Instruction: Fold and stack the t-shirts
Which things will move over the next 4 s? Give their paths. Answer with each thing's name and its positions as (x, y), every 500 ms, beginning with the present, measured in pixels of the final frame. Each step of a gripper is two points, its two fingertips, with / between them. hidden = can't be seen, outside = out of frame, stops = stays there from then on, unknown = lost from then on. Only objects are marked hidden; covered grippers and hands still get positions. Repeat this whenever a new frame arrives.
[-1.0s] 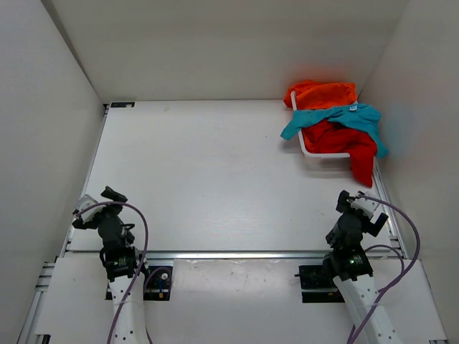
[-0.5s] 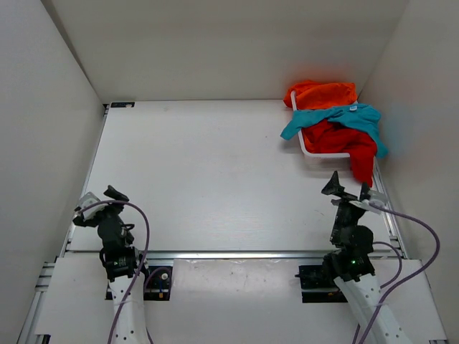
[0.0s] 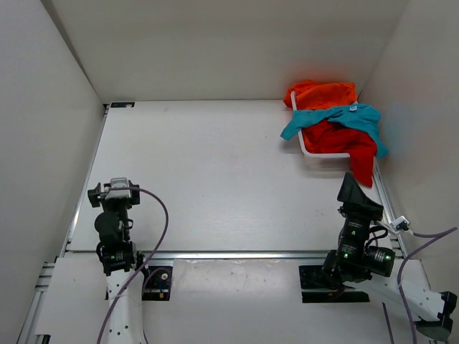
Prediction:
teal t-shirt: (337, 122) (337, 122) (337, 122) (337, 122) (336, 121) (331, 115) (304, 103) (248, 134) (224, 168)
red t-shirt: (344, 145) (344, 145) (344, 145) (344, 145) (344, 145) (342, 144) (336, 145) (336, 158) (336, 158)
robot's left gripper: (100, 183)/(128, 180) (121, 142)/(148, 150) (162, 131)/(183, 141) (188, 131)/(207, 140) (190, 133)/(207, 142) (188, 135)/(206, 144) (169, 119)/(189, 125) (124, 99)/(149, 103) (141, 131)/(162, 137)
robot's right gripper: (350, 173)/(353, 183) (311, 154)/(340, 160) (331, 81)/(362, 81) (350, 109)/(371, 112) (345, 118)/(360, 122) (356, 110)/(356, 110) (332, 26)/(332, 26) (244, 60)/(244, 60) (263, 130)/(283, 127)

